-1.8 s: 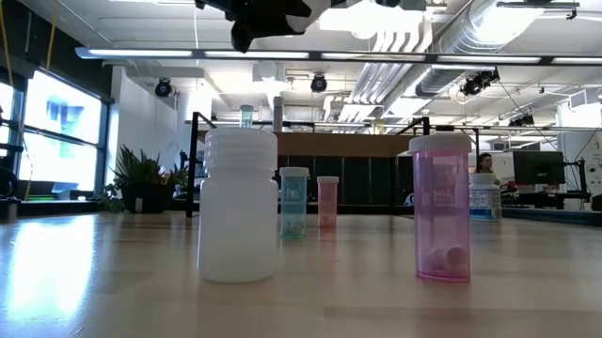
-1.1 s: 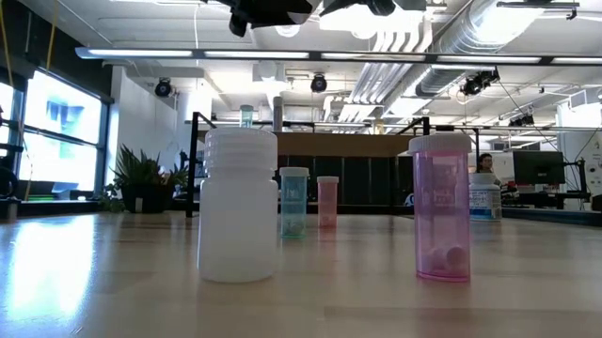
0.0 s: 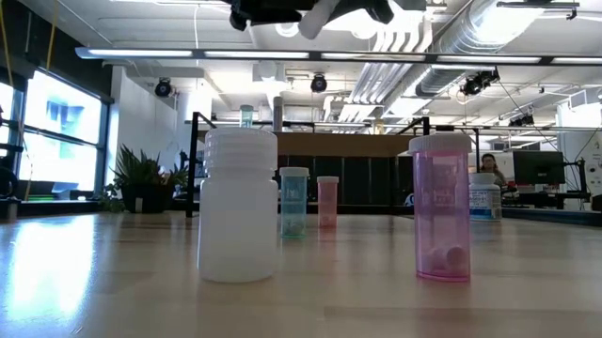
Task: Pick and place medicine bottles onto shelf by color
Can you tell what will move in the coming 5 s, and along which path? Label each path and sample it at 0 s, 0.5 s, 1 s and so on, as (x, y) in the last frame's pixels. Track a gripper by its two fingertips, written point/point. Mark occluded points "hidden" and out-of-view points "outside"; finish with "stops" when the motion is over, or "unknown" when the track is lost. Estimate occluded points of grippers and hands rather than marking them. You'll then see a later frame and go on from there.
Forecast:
small white bottle: (320, 15) (354, 61) (365, 87) (353, 111) (348, 127) stops
robot's left gripper: (302, 17)/(311, 7) (296, 32)/(307, 23) (291, 40)/(302, 32) (289, 43)/(301, 35) stops
robot's right gripper: (312, 10)/(322, 23) (347, 59)/(355, 65) (359, 83)/(365, 86) (344, 108)/(350, 110) (343, 125)/(349, 127) (342, 127)/(350, 130) (341, 124)/(352, 128) (350, 92)/(362, 98) (392, 74)/(404, 76) (438, 100)/(453, 99) (463, 110)/(483, 111)

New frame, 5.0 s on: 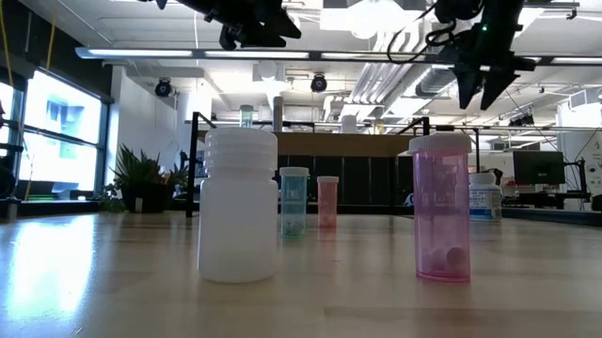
white bottle with blue label: (483, 197) (483, 197) (483, 197) (483, 197) (482, 197) (481, 193) (476, 166) (456, 111) (416, 77) (403, 85) (397, 101)
robot's left gripper: (287, 43)/(299, 36) (287, 43)/(299, 36) (288, 43)/(300, 36) (288, 43)/(300, 36) (288, 43)/(300, 36) (288, 43)/(300, 36) (288, 43)/(300, 36) (287, 48)/(299, 41) (285, 53)/(297, 47) (281, 64)/(292, 59) (281, 65)/(292, 60)
robot's right gripper: (463, 110)/(483, 111) (476, 133)/(501, 134) (469, 158)/(494, 160) (470, 171)/(493, 170) (472, 184)/(495, 182) (472, 183)/(485, 182) (469, 153)/(481, 152) (452, 98)/(464, 99) (415, 58)/(424, 61) (388, 76)/(390, 80) (390, 98)/(389, 100)

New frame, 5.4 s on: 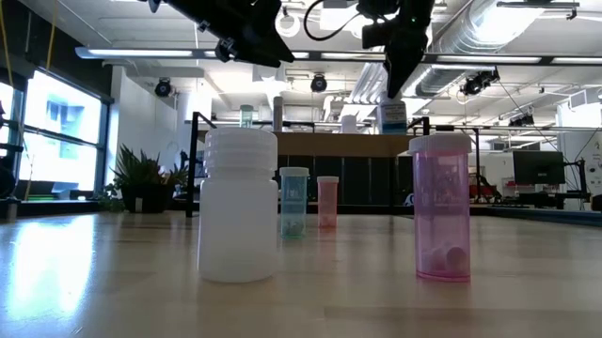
teal pill bottle: (293, 203) (293, 203) (293, 203) (293, 203) (293, 203) (293, 203) (293, 203) (293, 203) (293, 202) (303, 189) (355, 134)
robot's left gripper: (281, 64)/(292, 60) (285, 65)/(295, 59) (288, 61)/(299, 51) (300, 42)/(305, 23) (275, 70)/(272, 48) (282, 126)/(278, 110) (298, 162)/(298, 152) (298, 190)/(298, 186) (302, 187)/(302, 184) (305, 184)/(305, 182) (361, 125)/(364, 118)
robot's right gripper: (390, 98)/(389, 101) (390, 97)/(389, 100) (388, 74)/(394, 80) (382, 37)/(393, 50) (377, 20)/(389, 38) stops

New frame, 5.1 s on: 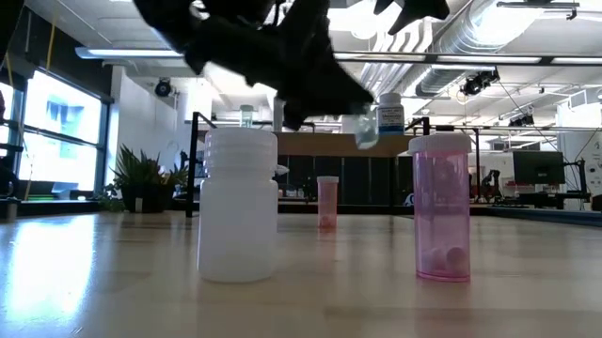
teal pill bottle: (366, 123) (351, 82) (321, 85) (289, 109) (264, 121) (251, 115) (243, 111) (239, 120) (238, 123) (237, 127) (236, 129)
robot's left gripper: (367, 109)/(371, 102) (354, 70)/(358, 66) (321, 77)/(325, 75) (292, 106)/(296, 105) (270, 119)/(274, 118) (251, 112)/(254, 110) (245, 112)/(248, 111) (242, 116)/(246, 115) (242, 123)/(245, 123) stops
robot's right gripper: (376, 17)/(390, 35) (368, 18)/(382, 33) (369, 28)/(384, 41) (374, 38)/(388, 47) (377, 42)/(391, 50) (374, 40)/(388, 48) stops

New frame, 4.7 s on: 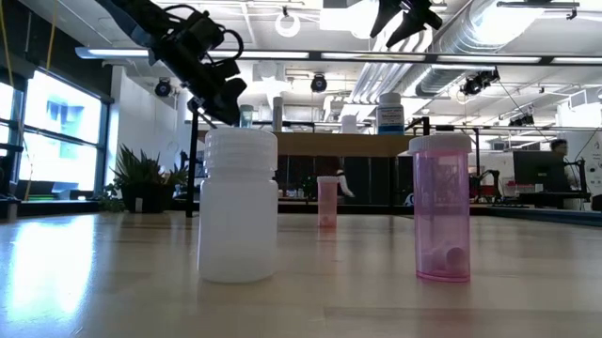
robot's left gripper: (239, 126)/(244, 126) (237, 124)/(246, 123) (233, 97)/(242, 94) (233, 64)/(240, 55) (245, 46)/(250, 32) (243, 16)/outside (237, 1)/outside (236, 7)/outside (236, 7)/outside (228, 19)/outside (228, 19)/outside
robot's right gripper: (371, 38)/(386, 47) (371, 38)/(386, 47) (372, 36)/(385, 48) (389, 36)/(401, 51) (402, 12)/(413, 33) outside/(414, 18) outside/(428, 13) outside/(432, 54) (442, 67)/(400, 109) (452, 134)/(410, 159) (445, 146)/(416, 162)

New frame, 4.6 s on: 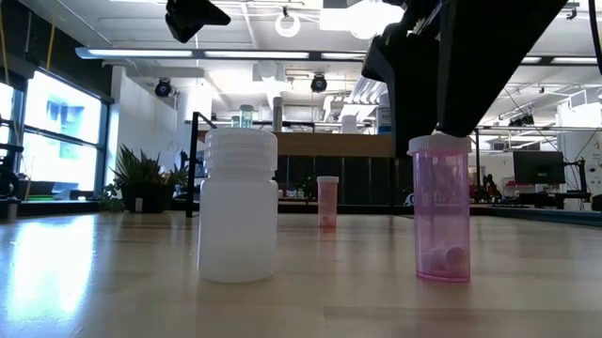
pink pill bottle: (441, 207) (441, 207) (440, 207) (439, 207) (393, 126) (353, 58) (339, 53) (343, 63) (347, 73) (350, 96) (352, 101)
robot's left gripper: (228, 19)/outside (228, 19)/outside (228, 19)/outside (227, 20)/outside (230, 25)/(226, 2) (229, 36)/(227, 17) (229, 54)/(231, 40) (228, 64)/(233, 53) stops
robot's right gripper: (451, 137)/(410, 161) (445, 146)/(416, 161) (457, 163)/(426, 178) (449, 167)/(432, 175) (414, 78)/(407, 98) (349, 35)/(352, 51) (341, 37)/(345, 46) (347, 47)/(350, 51) (351, 62)/(354, 67) (350, 84)/(353, 88) (352, 82)/(355, 86)

